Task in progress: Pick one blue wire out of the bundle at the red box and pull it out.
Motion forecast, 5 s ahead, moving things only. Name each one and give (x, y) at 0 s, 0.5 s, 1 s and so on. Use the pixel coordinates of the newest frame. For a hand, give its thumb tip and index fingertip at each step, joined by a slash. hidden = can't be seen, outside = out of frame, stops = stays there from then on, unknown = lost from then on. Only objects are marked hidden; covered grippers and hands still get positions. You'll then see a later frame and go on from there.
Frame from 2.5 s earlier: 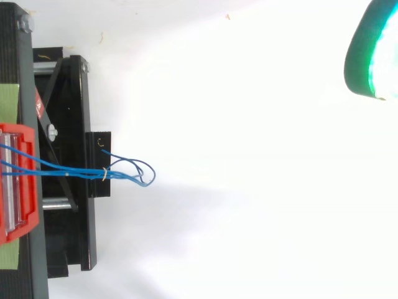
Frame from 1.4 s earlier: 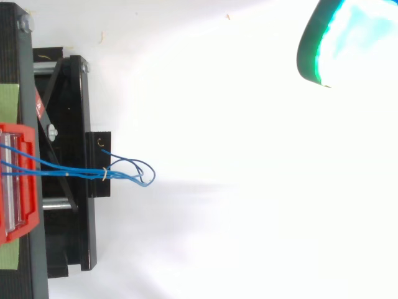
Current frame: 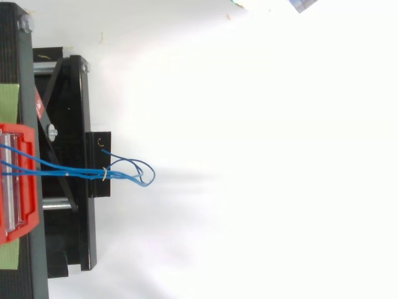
robot hand: (333, 0)/(244, 6) (291, 44)/(193, 34) (246, 98)/(170, 67) (215, 117)/(153, 79) (178, 125)/(129, 83) (160, 138)/(121, 101) (126, 157)/(96, 123) (92, 176)/(70, 145) (74, 192)/(59, 162) (80, 204)/(69, 170) (86, 216)/(80, 179)

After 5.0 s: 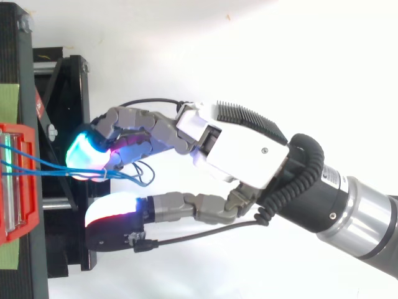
blue wire: (84, 169) (83, 178) (83, 178) (81, 184) (81, 190) (79, 204) (87, 207) (96, 198) (103, 175) (109, 152) (112, 156)
blue wire with white mark: (96, 173) (96, 185) (96, 184) (95, 190) (94, 196) (90, 209) (99, 212) (109, 209) (117, 184) (126, 159) (129, 164)
short blue wire: (78, 173) (77, 184) (77, 185) (75, 191) (74, 198) (72, 212) (76, 212) (81, 206) (79, 189) (78, 172) (78, 179)
robot hand: (86, 216)/(80, 179) (80, 226)/(68, 194) (75, 224)/(62, 194) (73, 212)/(59, 200) (71, 210)/(60, 212) (58, 229)/(47, 231) (98, 231)/(93, 235) (117, 226)/(112, 232) (126, 201)/(118, 204) (135, 177)/(123, 176) (138, 182)/(130, 178)

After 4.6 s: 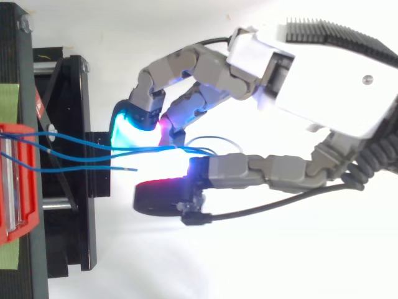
blue wire: (110, 148) (113, 158) (116, 167) (118, 172) stops
blue wire with white mark: (127, 154) (130, 167) (132, 180) (134, 185) (134, 185) (134, 185) (136, 186) (136, 187) (137, 187) (137, 189) (138, 191)
short blue wire: (78, 168) (78, 181) (78, 194) (79, 189) (83, 183) (83, 185) (84, 181) stops
robot hand: (137, 173)/(124, 171) (138, 184)/(131, 180) (140, 196)/(138, 190) (145, 206)/(142, 196) (148, 210)/(145, 197) (144, 207)/(144, 199) (146, 209)/(150, 202) (142, 197)/(152, 201) (147, 210)/(152, 202) (149, 226)/(151, 204) (146, 214)/(154, 207)

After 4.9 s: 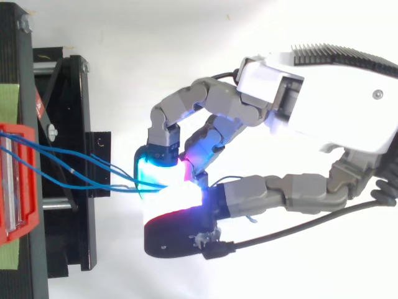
blue wire: (120, 173) (120, 174) (120, 175) (120, 176) (121, 177) (122, 178) (122, 178) (122, 179) (122, 182) (120, 185) (121, 185)
blue wire with white mark: (138, 191) (138, 192) (138, 193) (139, 194) (140, 195) (142, 196) (142, 197) (143, 197) (143, 198) (140, 204) (139, 205)
robot hand: (144, 211)/(154, 207) (153, 226)/(155, 209) (144, 219)/(155, 210) (144, 215)/(157, 211) (147, 223)/(158, 213) (150, 231)/(159, 215) (146, 226)/(159, 216) (138, 210)/(159, 216) (143, 219)/(157, 217) (148, 243)/(152, 221) (148, 238)/(152, 222)

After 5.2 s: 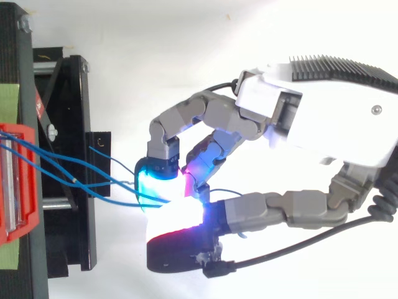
blue wire: (121, 184) (121, 184) (122, 184) (123, 184) (124, 183) (125, 182) (125, 181) (126, 180) (127, 179) (128, 177) (128, 175)
blue wire with white mark: (139, 205) (139, 206) (141, 206) (144, 206) (145, 205) (147, 203) (146, 204) (151, 201) stops
robot hand: (146, 229)/(154, 221) (151, 250)/(154, 223) (151, 248)/(157, 223) (150, 246)/(160, 224) (143, 232)/(161, 220) (149, 232)/(163, 220) (154, 246)/(162, 221) (147, 222)/(168, 217) (150, 225)/(169, 216) (149, 219)/(171, 213) (156, 225)/(172, 212)

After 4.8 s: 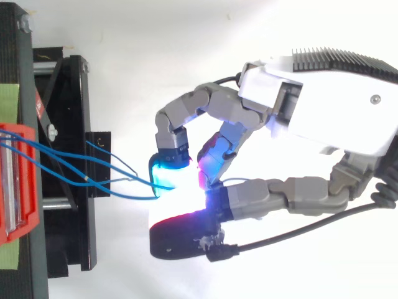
blue wire: (128, 175) (128, 174) (131, 172) (133, 174) (132, 172) (133, 173) (131, 175) (132, 178) (132, 180) (129, 183) (126, 184)
blue wire with white mark: (151, 198) (151, 198) (155, 193) (157, 192) (157, 191) (161, 191) (155, 196) (155, 197) (157, 199) (146, 211) (107, 199)
robot hand: (149, 215)/(172, 212) (167, 240)/(171, 212) (157, 215)/(180, 208) (168, 221)/(182, 208) (159, 209)/(183, 206) (164, 210)/(183, 206) (183, 232)/(174, 206) (157, 212)/(175, 207) (163, 221)/(177, 211) (168, 231)/(169, 214) (166, 234)/(169, 215)

